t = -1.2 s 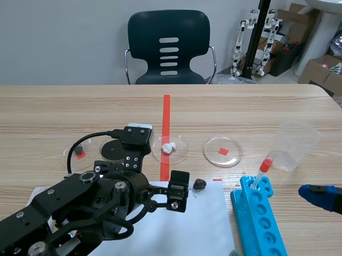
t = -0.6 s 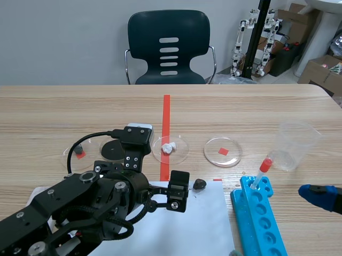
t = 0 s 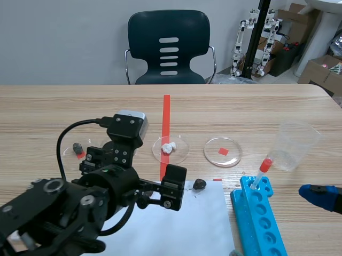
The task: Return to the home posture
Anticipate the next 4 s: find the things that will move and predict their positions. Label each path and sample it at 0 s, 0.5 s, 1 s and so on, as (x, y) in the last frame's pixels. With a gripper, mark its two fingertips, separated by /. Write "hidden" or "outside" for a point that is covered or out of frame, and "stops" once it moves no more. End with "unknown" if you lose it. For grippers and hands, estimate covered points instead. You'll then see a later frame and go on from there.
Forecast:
robot's left gripper: (129, 161)/(173, 169) (62, 150)/(113, 171) (30, 169)/(87, 209) (20, 169)/(79, 211) stops

